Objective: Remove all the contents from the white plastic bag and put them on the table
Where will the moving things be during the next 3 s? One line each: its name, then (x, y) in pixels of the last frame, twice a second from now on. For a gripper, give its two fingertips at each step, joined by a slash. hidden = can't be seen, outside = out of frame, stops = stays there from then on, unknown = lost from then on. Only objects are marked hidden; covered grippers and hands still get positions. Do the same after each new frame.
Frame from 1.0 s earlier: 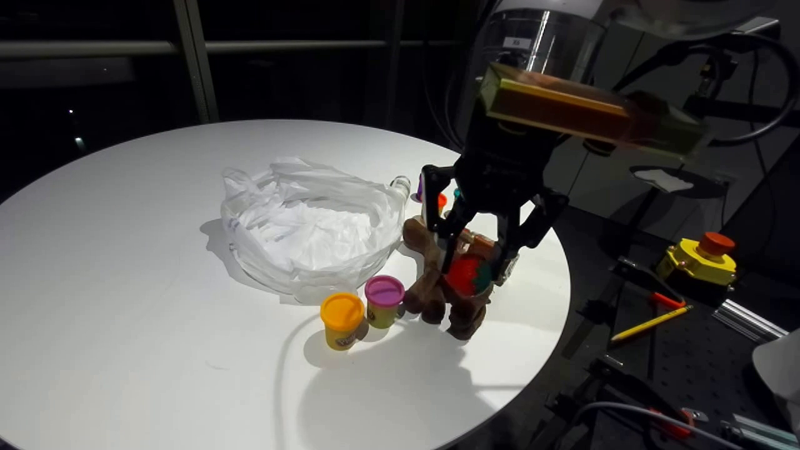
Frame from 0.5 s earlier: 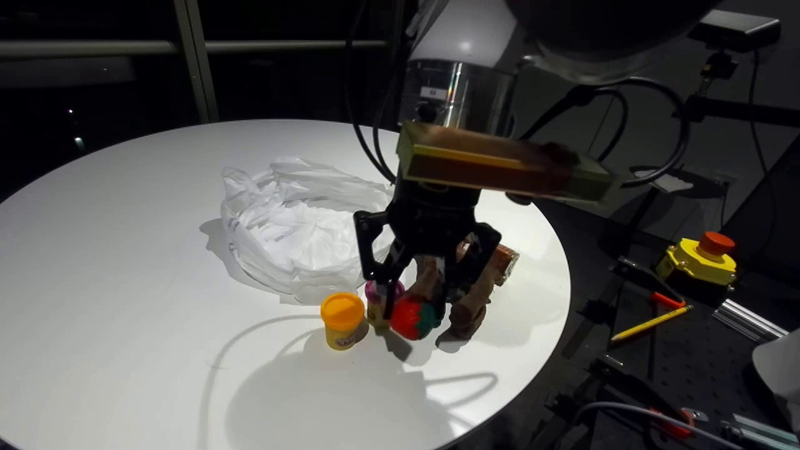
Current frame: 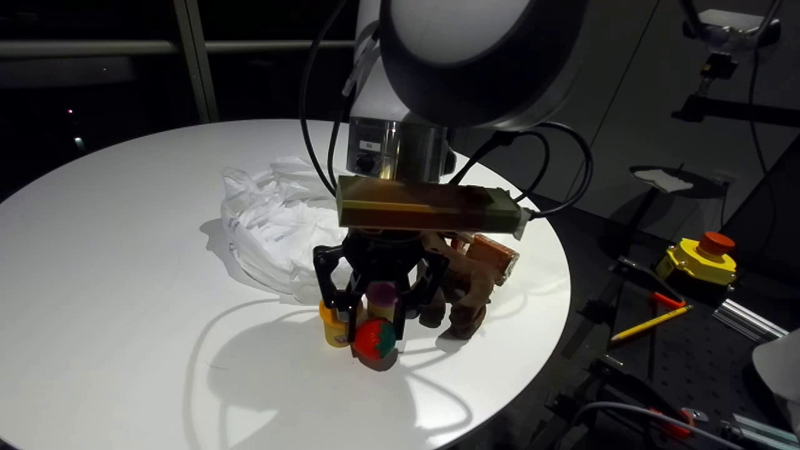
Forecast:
red toy strawberry: (374, 339) (374, 335) (399, 354) (446, 377) (425, 357) (412, 362) (399, 367)
gripper: (395, 335)/(353, 338) (385, 323)/(344, 326) (396, 313)/(327, 320) (385, 294)/(311, 298) (364, 208)/(281, 197) (436, 98)/(319, 85) outside

